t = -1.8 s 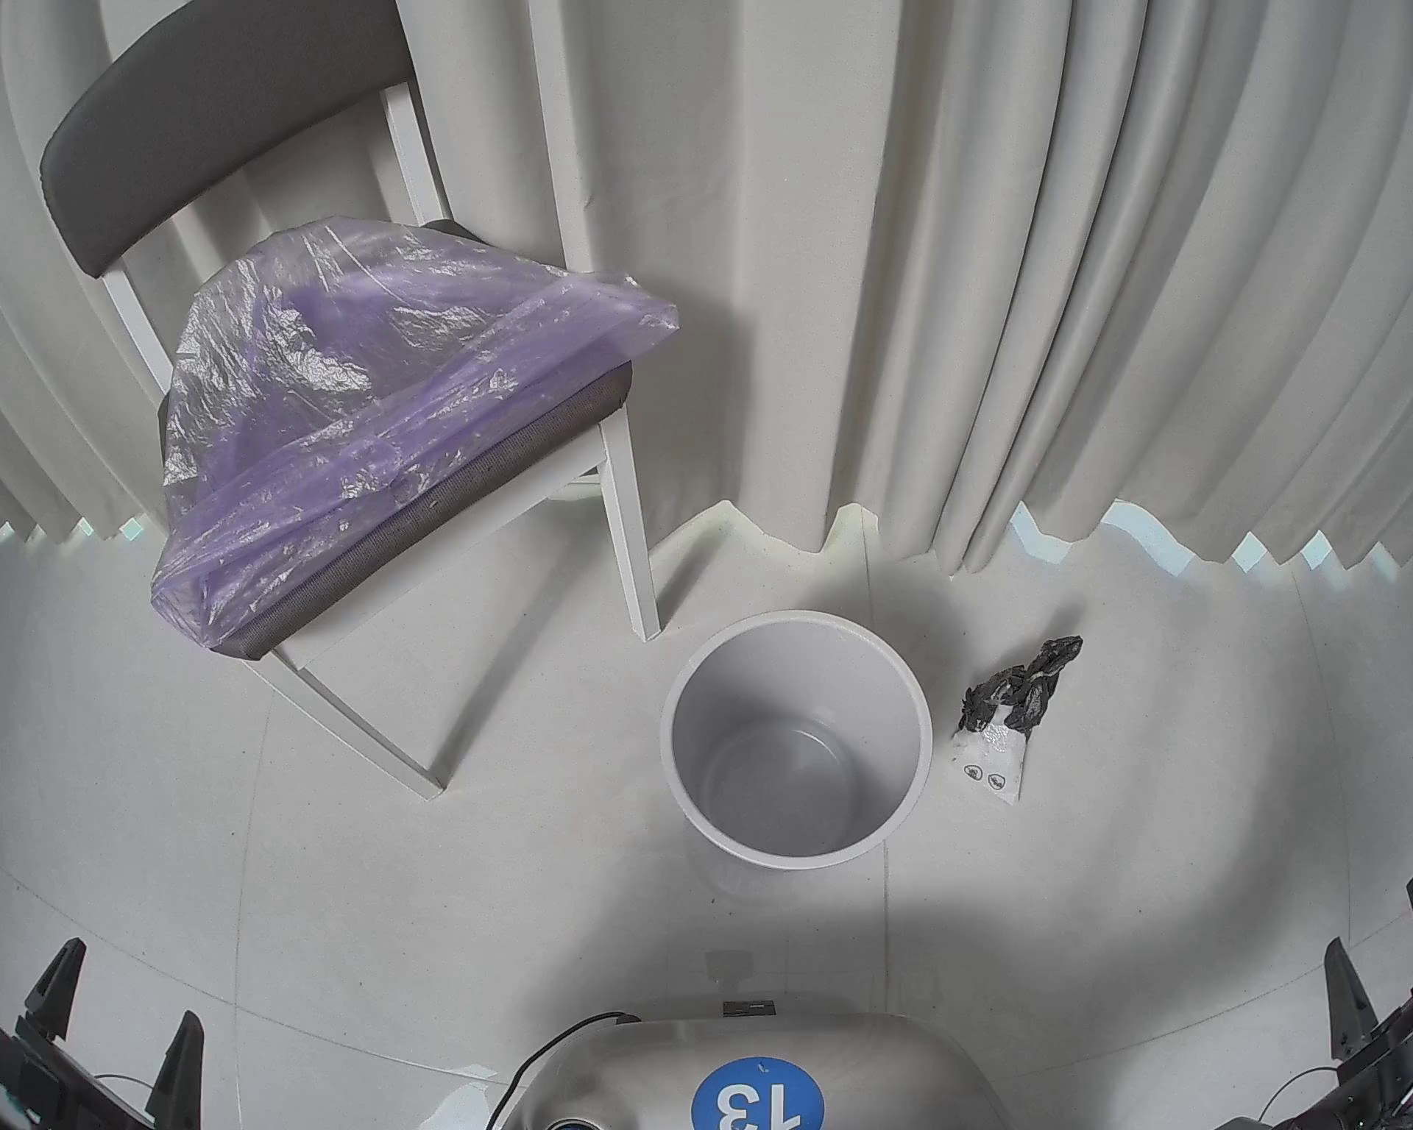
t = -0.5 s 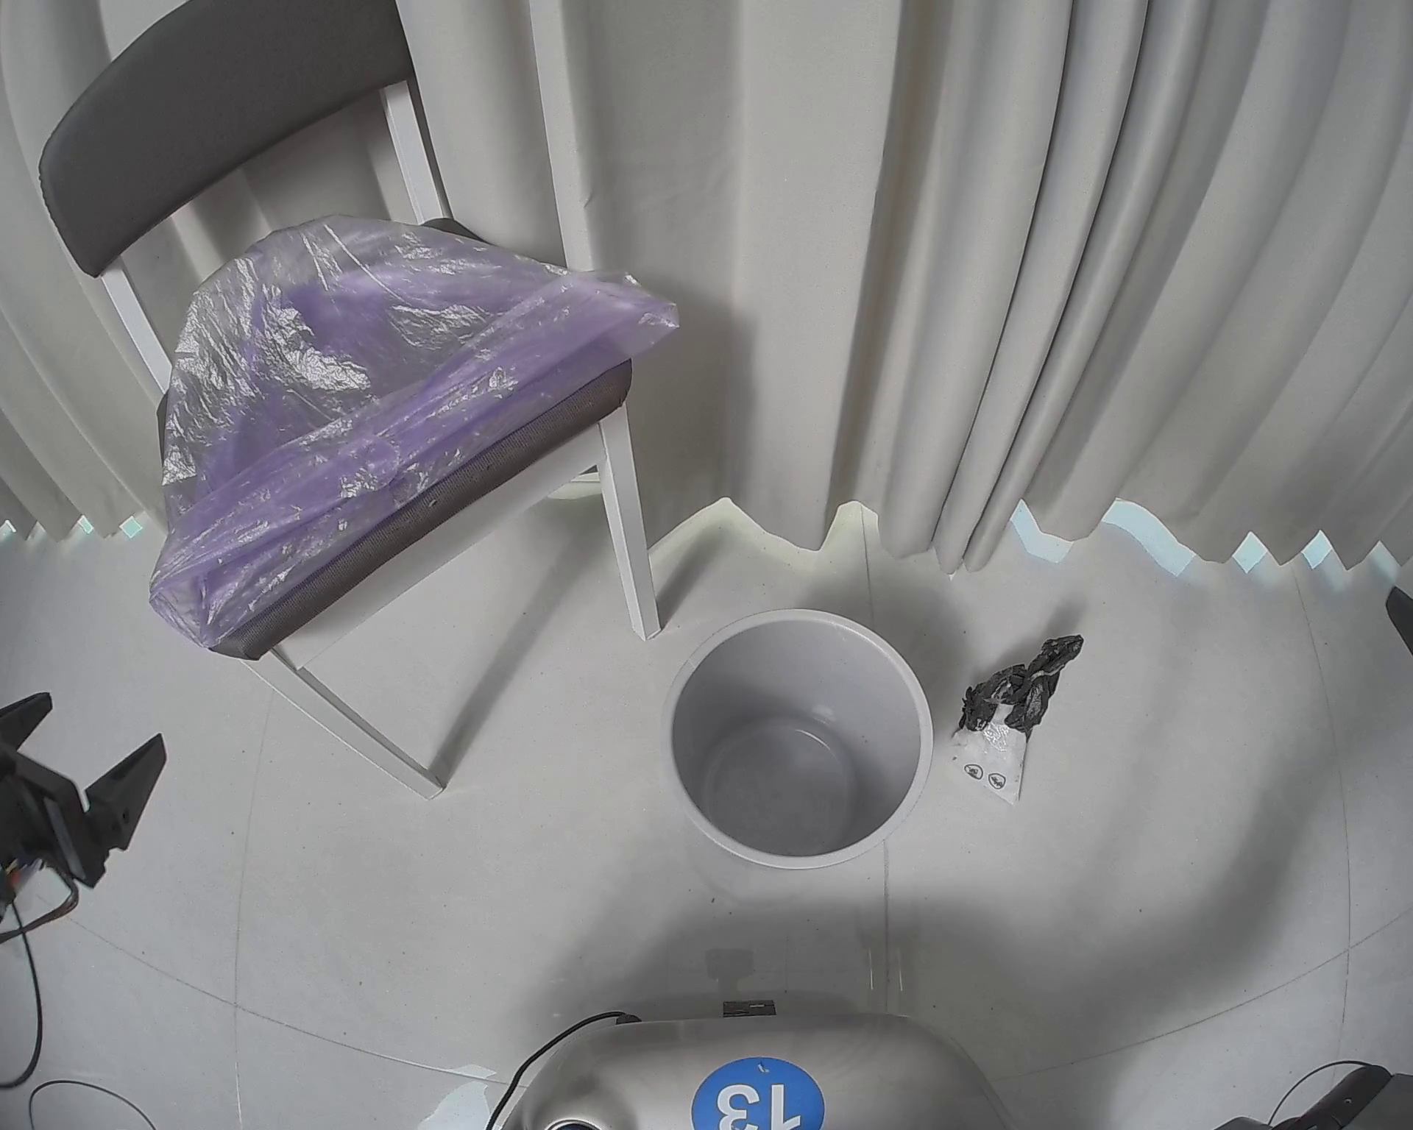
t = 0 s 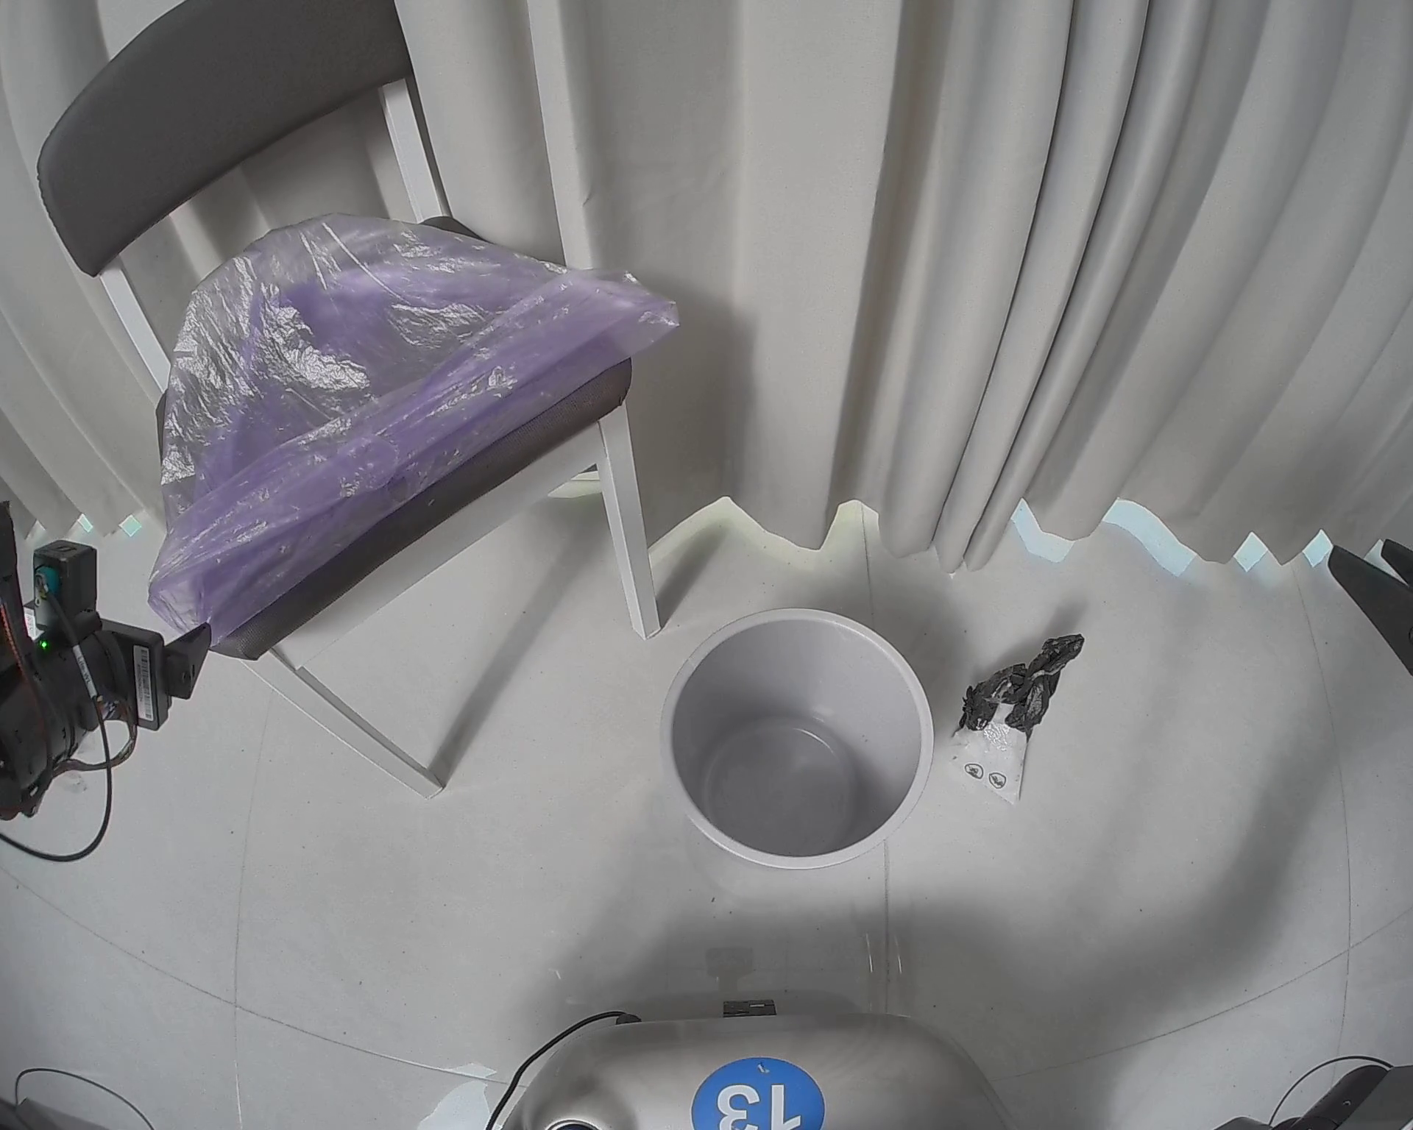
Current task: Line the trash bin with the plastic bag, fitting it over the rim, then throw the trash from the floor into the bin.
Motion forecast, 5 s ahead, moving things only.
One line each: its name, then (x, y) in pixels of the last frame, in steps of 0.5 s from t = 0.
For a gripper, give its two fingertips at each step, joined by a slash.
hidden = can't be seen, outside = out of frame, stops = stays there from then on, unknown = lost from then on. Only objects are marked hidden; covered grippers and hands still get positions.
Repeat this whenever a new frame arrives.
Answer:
purple plastic bag: (367, 397) (367, 395) (368, 393) (370, 387) (378, 368) (392, 345) (422, 292) (461, 263) (513, 266) (534, 275) (521, 282)
robot's left gripper: (101, 607)/(209, 638) (87, 584)/(191, 616) (99, 558)/(200, 589) (151, 560)/(159, 563) (170, 504)/(175, 505) (187, 318)/(194, 318) (225, 122)/(232, 120) (328, 0)/outside outside outside outside
robot's right gripper: (1341, 555)/(1388, 553) (1348, 528)/(1392, 535) (1356, 507)/(1396, 523) (1358, 501)/(1398, 519) (1354, 479)/(1398, 508) (1255, 481)/(1317, 508) (1112, 564)/(1202, 559) (975, 606)/(1089, 587) (834, 589)/(964, 585) (811, 559)/(937, 572) (853, 553)/(974, 562)

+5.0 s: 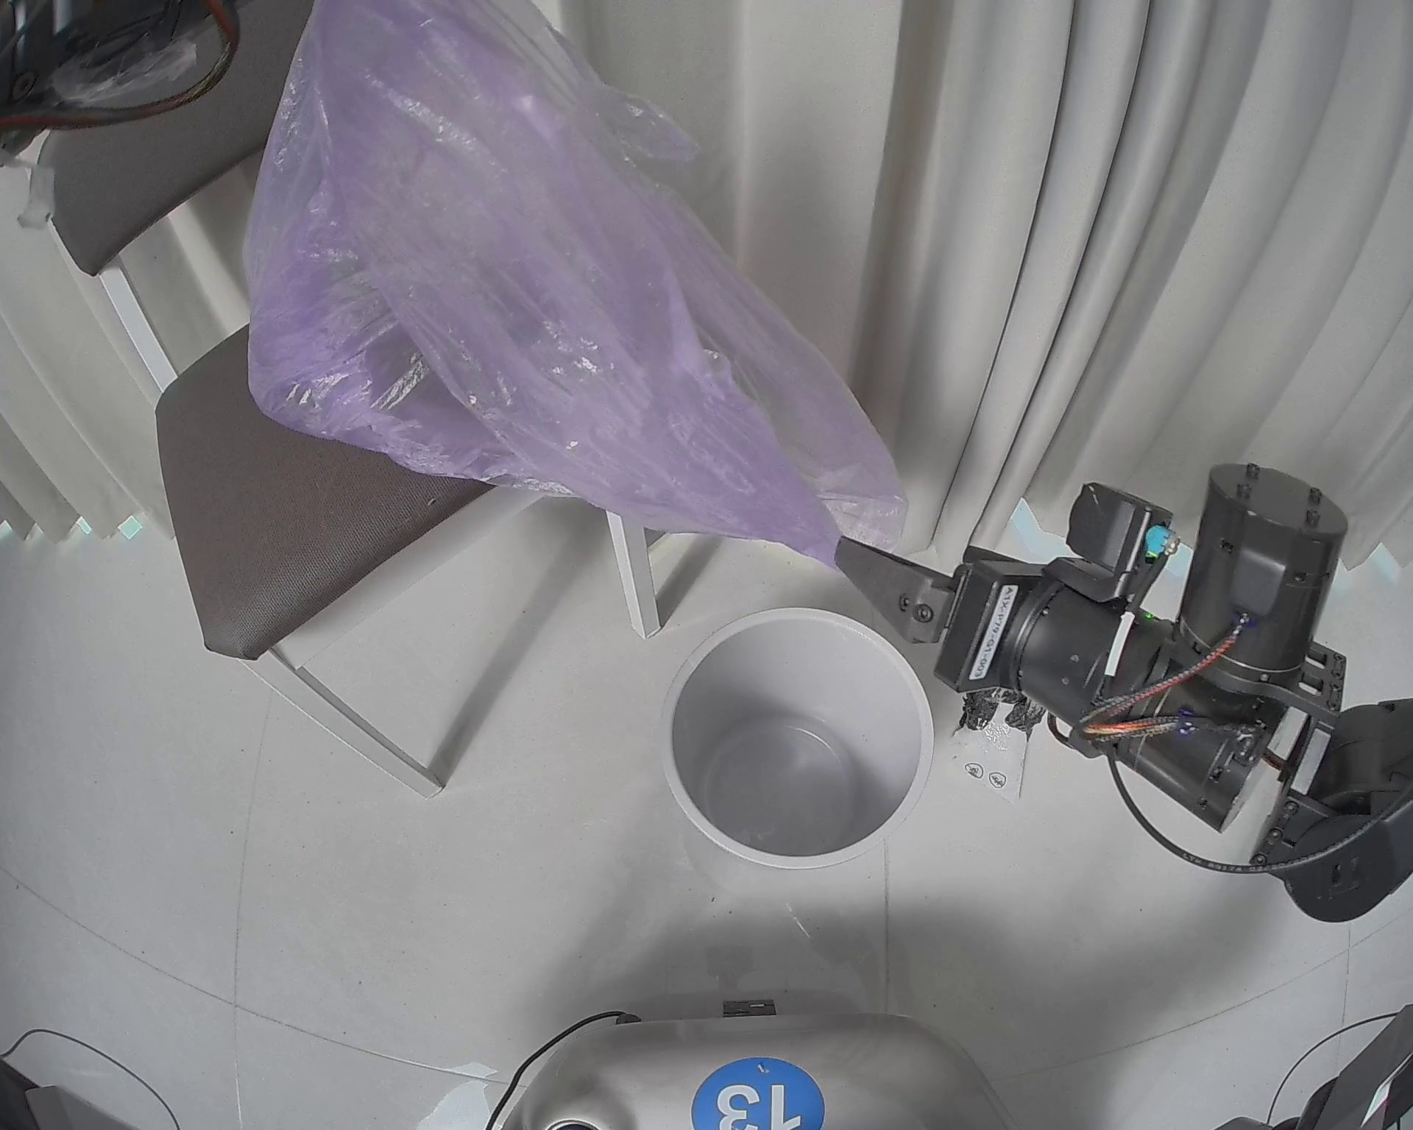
purple plastic bag: (521, 282) (505, 297) (498, 293) (509, 282) (519, 279) (538, 279) (596, 360) (641, 521) (715, 718) (804, 847) (871, 847)
robot's left gripper: outside outside outside outside outside outside outside (368, 354)/(375, 355) (381, 576)/(388, 580) (497, 681)/(505, 684) (637, 691)/(646, 694)
robot's right gripper: (853, 553)/(974, 562) (836, 568)/(958, 575) (765, 566)/(892, 573) (779, 529)/(900, 545) (790, 533)/(905, 553) (806, 541)/(892, 556) (882, 556)/(887, 557) (1002, 609)/(1007, 610) (1116, 714)/(1120, 714) (1159, 769)/(1163, 765) (1141, 784)/(1145, 779)

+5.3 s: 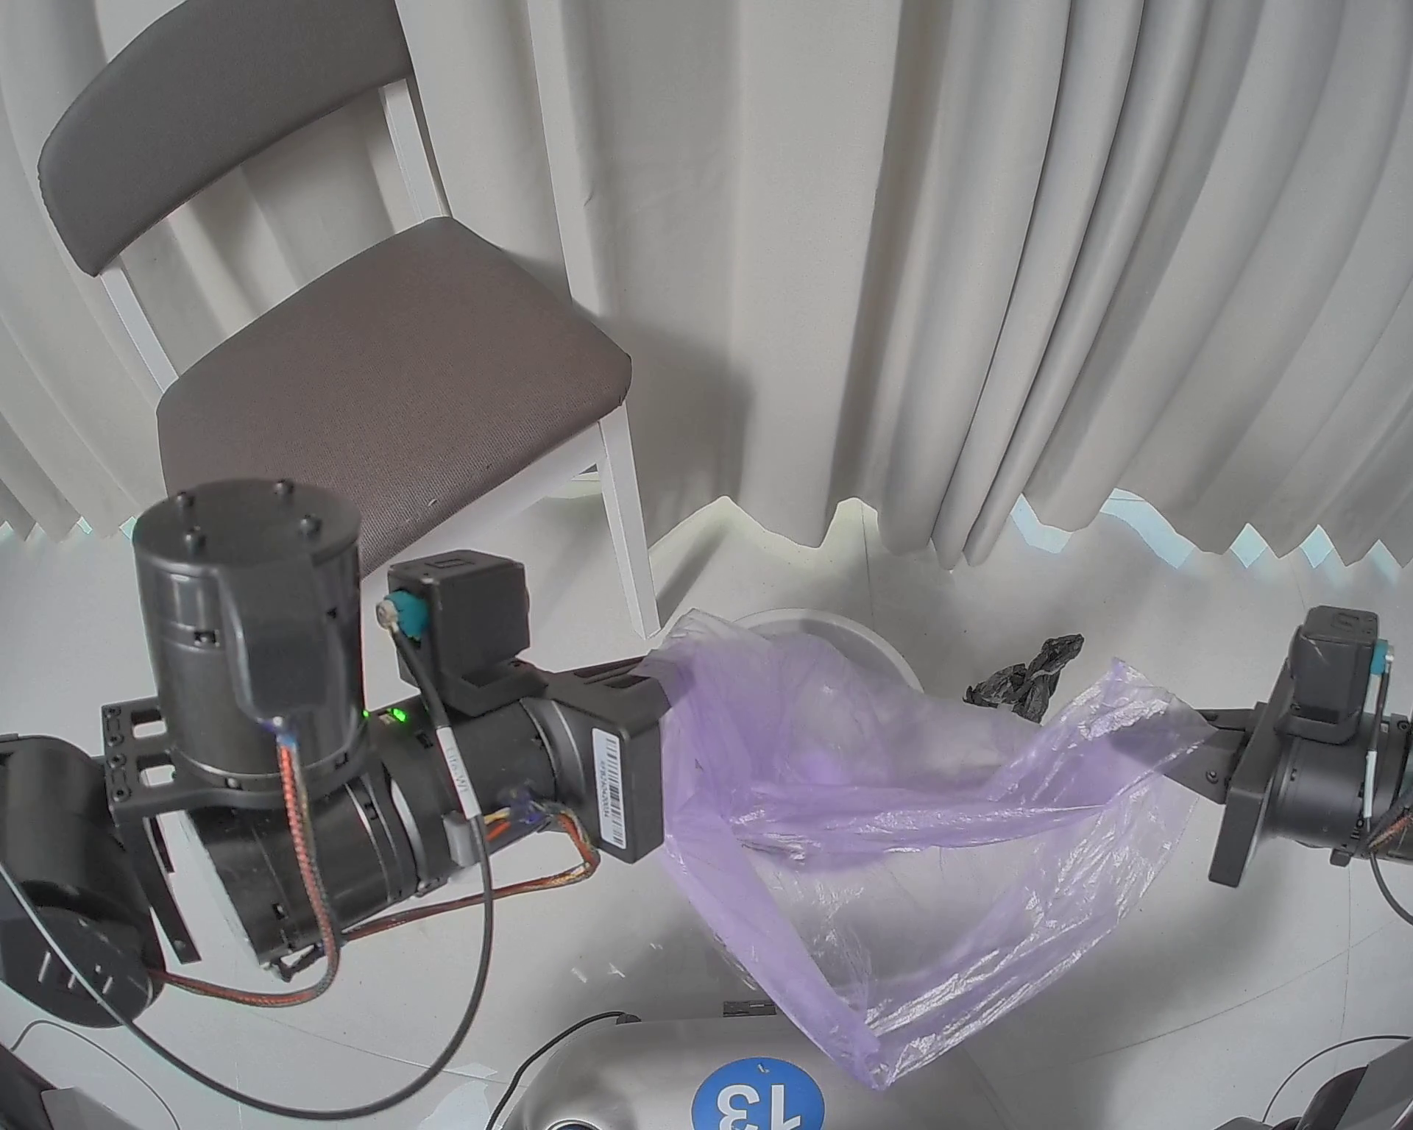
purple plastic bag: (907, 830) (888, 803) (884, 795) (880, 787) (866, 780) (854, 779) (843, 779) (832, 785) (821, 792) (809, 797) (804, 789)
robot's left gripper: (685, 681)/(693, 683) (732, 682)/(740, 683) (767, 670)/(774, 671) (789, 659)/(796, 659) (748, 644)/(753, 644) (692, 703)/(697, 702) (622, 709)/(628, 709) (618, 702)/(623, 702) (587, 756)/(592, 756) (595, 740)/(600, 740) (597, 726)/(602, 727)
robot's right gripper: (1110, 731)/(1114, 726) (1032, 699)/(1036, 695) (987, 691)/(991, 688) (1014, 682)/(1018, 680) (1008, 668)/(1012, 667) (988, 678)/(992, 677) (1017, 680)/(1022, 680) (1028, 666)/(1032, 666) (1028, 736)/(1033, 736) (1017, 760)/(1022, 760) (1000, 790)/(1004, 789)

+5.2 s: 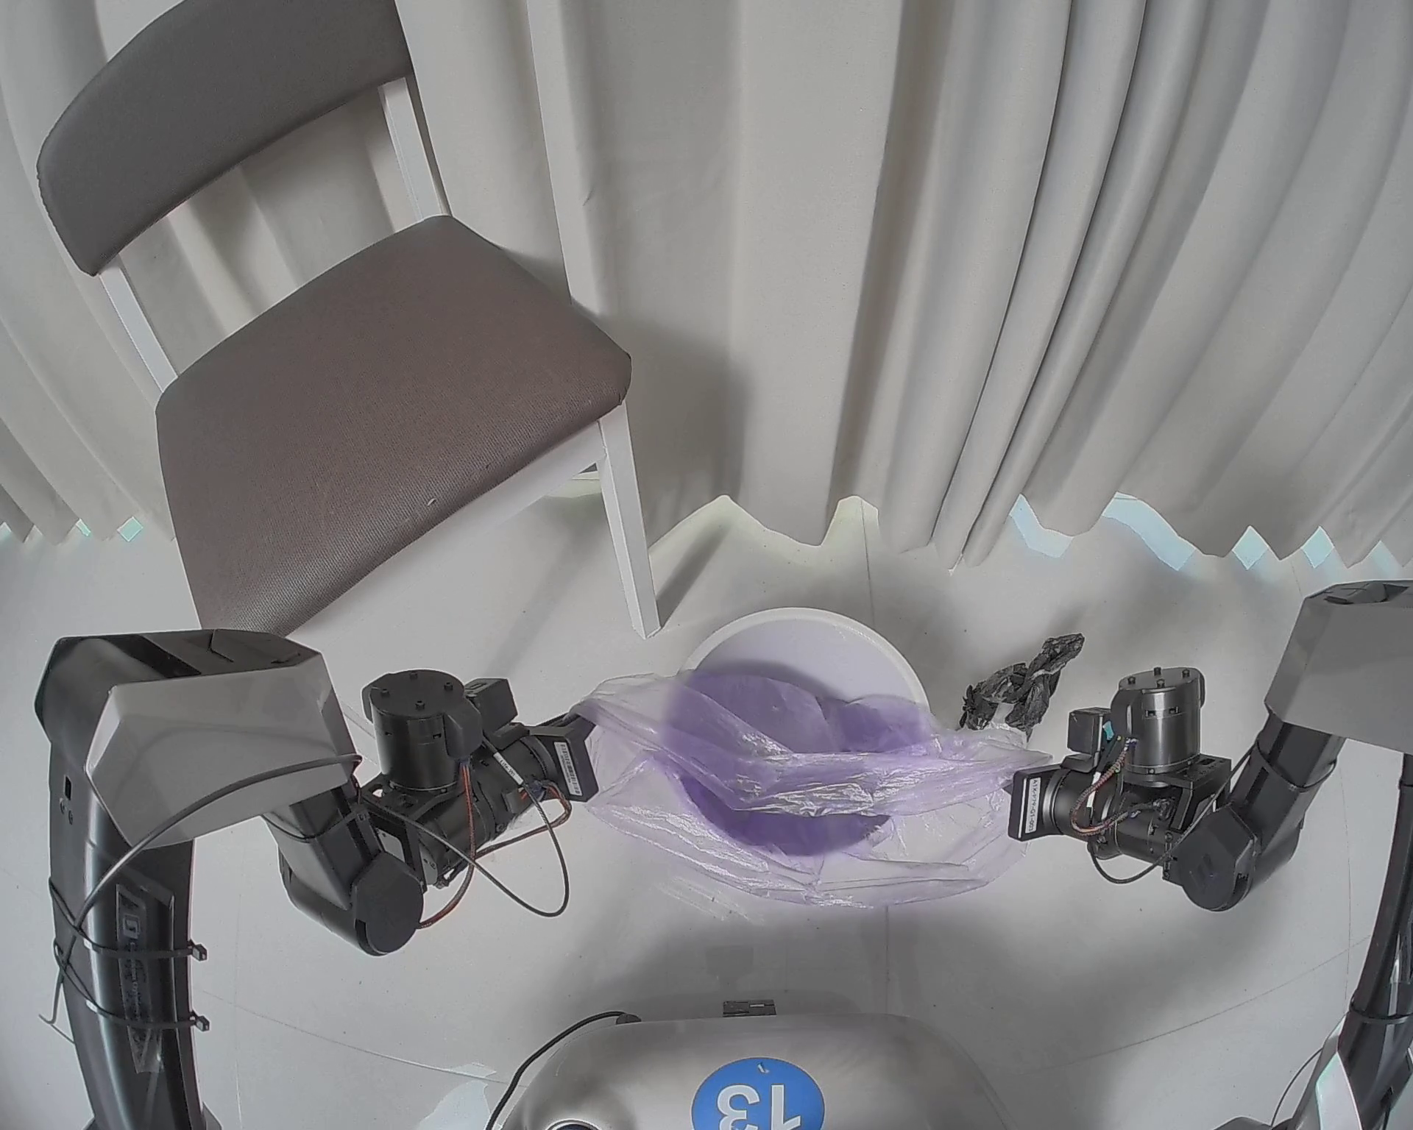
robot's left gripper: (592, 716)/(596, 716) (608, 669)/(612, 669) (597, 692)/(601, 693) (592, 688)/(597, 688) (595, 688)/(600, 689) (600, 689)/(605, 690) (621, 695)/(626, 695) (613, 692)/(618, 692) (616, 692)/(621, 692) (626, 703)/(631, 704) (613, 700)/(618, 700)
robot's right gripper: (1005, 781)/(1009, 780) (1029, 809)/(1033, 809) (1008, 865)/(1012, 863) (1002, 837)/(1006, 836) (1000, 793)/(1003, 791) (1003, 804)/(1007, 802) (1033, 813)/(1037, 812) (1058, 815)/(1061, 813) (986, 840)/(1061, 785) (1049, 883)/(1120, 815) (1030, 717)/(1110, 648)

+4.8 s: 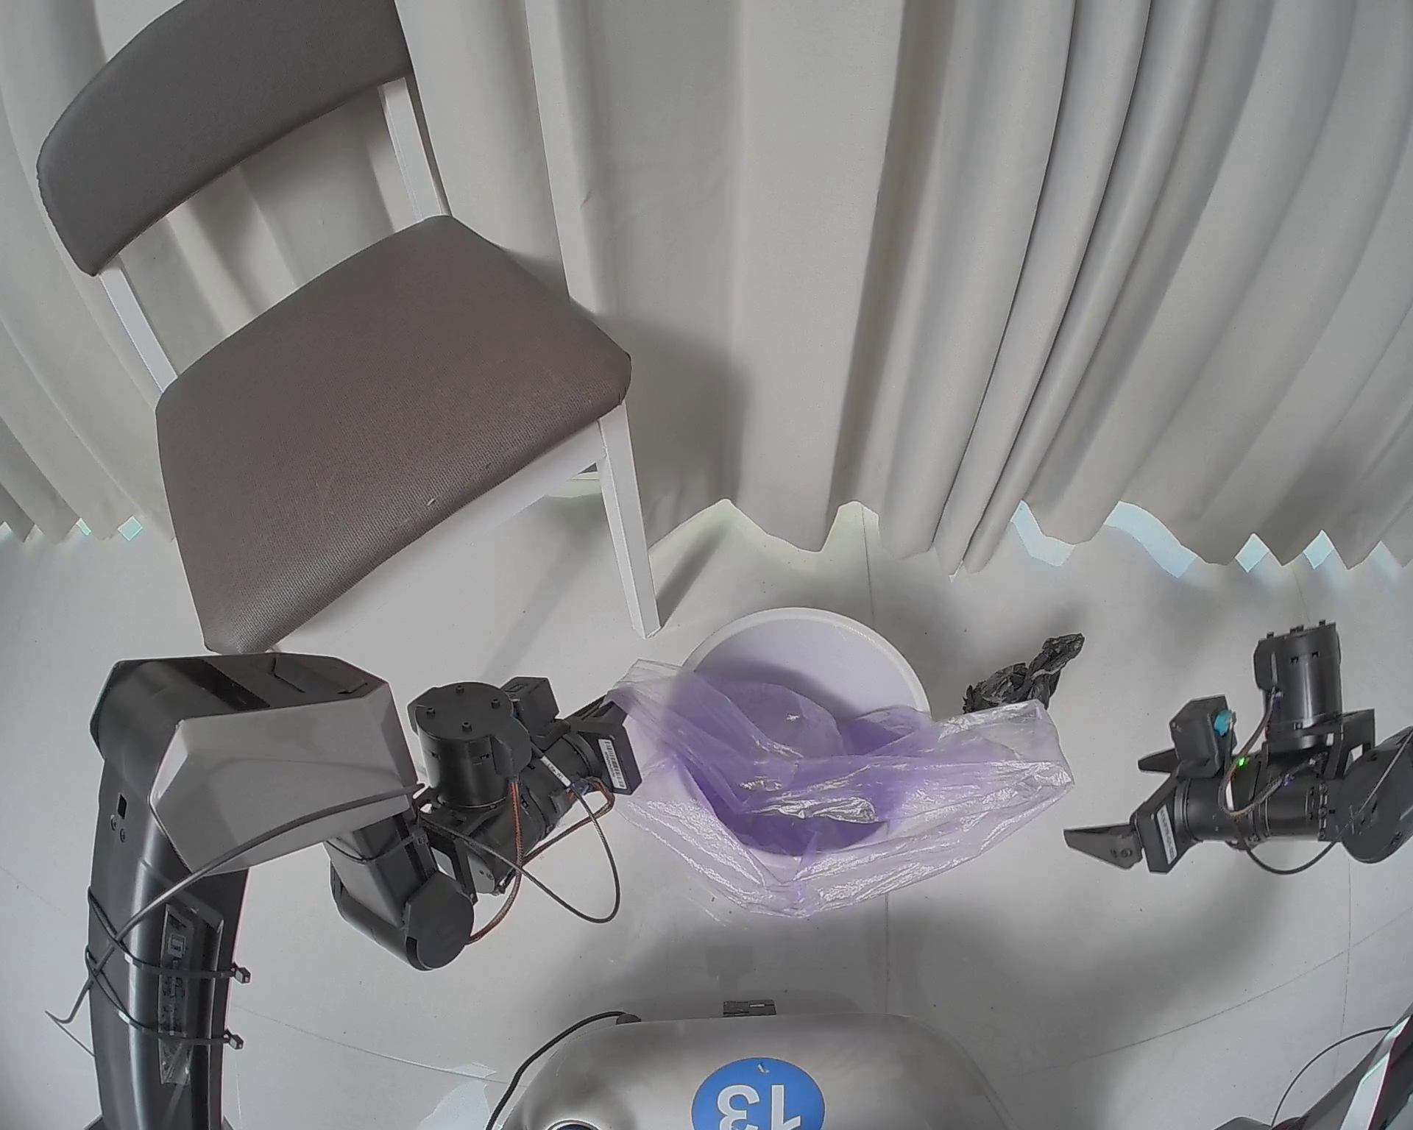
purple plastic bag: (826, 788) (822, 787) (819, 786) (817, 786) (817, 786) (817, 786) (817, 783) (818, 777) (818, 762) (817, 741) (813, 732)
robot's left gripper: (624, 702)/(629, 703) (602, 721)/(607, 721) (593, 733)/(622, 737) (545, 720)/(636, 736) (513, 694)/(603, 714) (512, 689)/(602, 707) (511, 684)/(601, 702) (490, 657)/(581, 673) (470, 628)/(561, 642) (468, 624)/(559, 637) (465, 618)/(556, 631)
robot's right gripper: (1066, 820)/(1138, 753) (912, 658)/(1002, 570) (860, 819)/(897, 691) (834, 830)/(862, 710) (840, 840)/(867, 728) (848, 826)/(868, 748) (870, 780)/(872, 775) (884, 708)/(886, 703) (871, 636)/(874, 632) (860, 585)/(863, 581) (846, 560)/(850, 557)

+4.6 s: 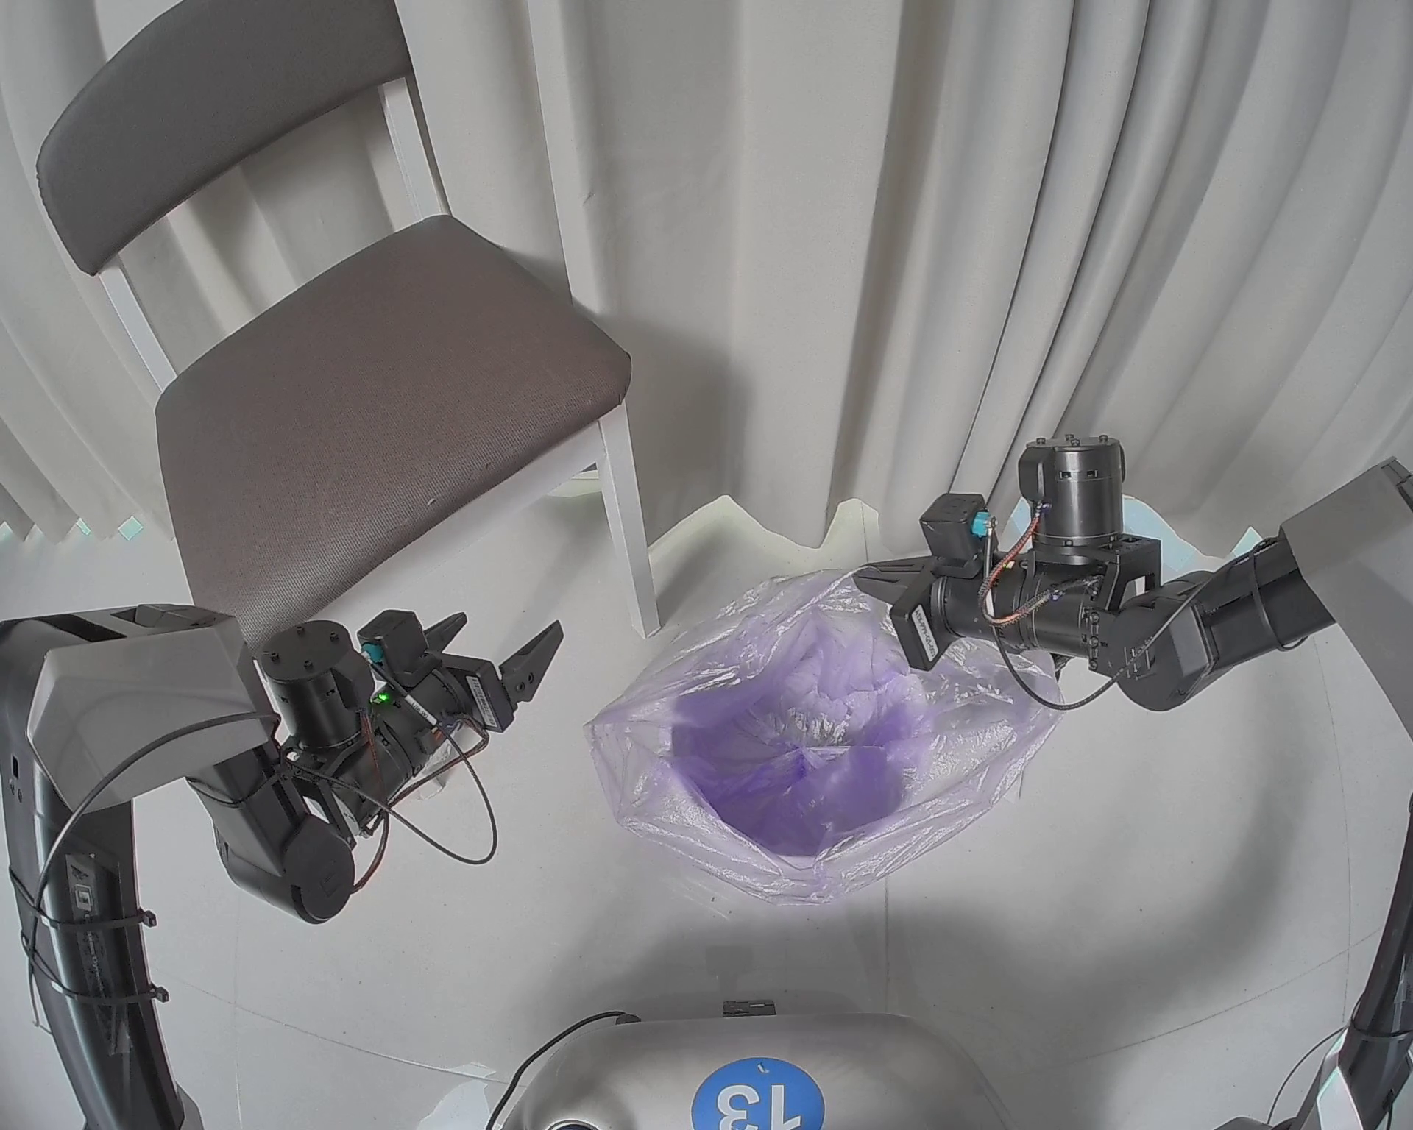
purple plastic bag: (817, 737) (812, 731) (808, 724) (804, 717) (800, 714) (801, 716) (807, 716) (810, 715) (810, 715) (804, 710) (794, 706)
robot's left gripper: (468, 623)/(560, 636) (465, 619)/(556, 631) (472, 623)/(563, 637) (470, 621)/(562, 634) (475, 624)/(568, 638) (482, 634)/(574, 650) (501, 639)/(595, 658) (538, 635)/(634, 656) (664, 565)/(761, 598) (695, 581)/(787, 617) (665, 578)/(759, 613)
robot's right gripper: (854, 578)/(857, 574) (846, 559)/(849, 556) (842, 541)/(846, 539) (829, 523)/(834, 521) (821, 512)/(826, 511) (787, 522)/(849, 499) (801, 525)/(894, 490) (888, 598)/(983, 550) (972, 716)/(1060, 645) (952, 646)/(1040, 591) (868, 568)/(963, 539)

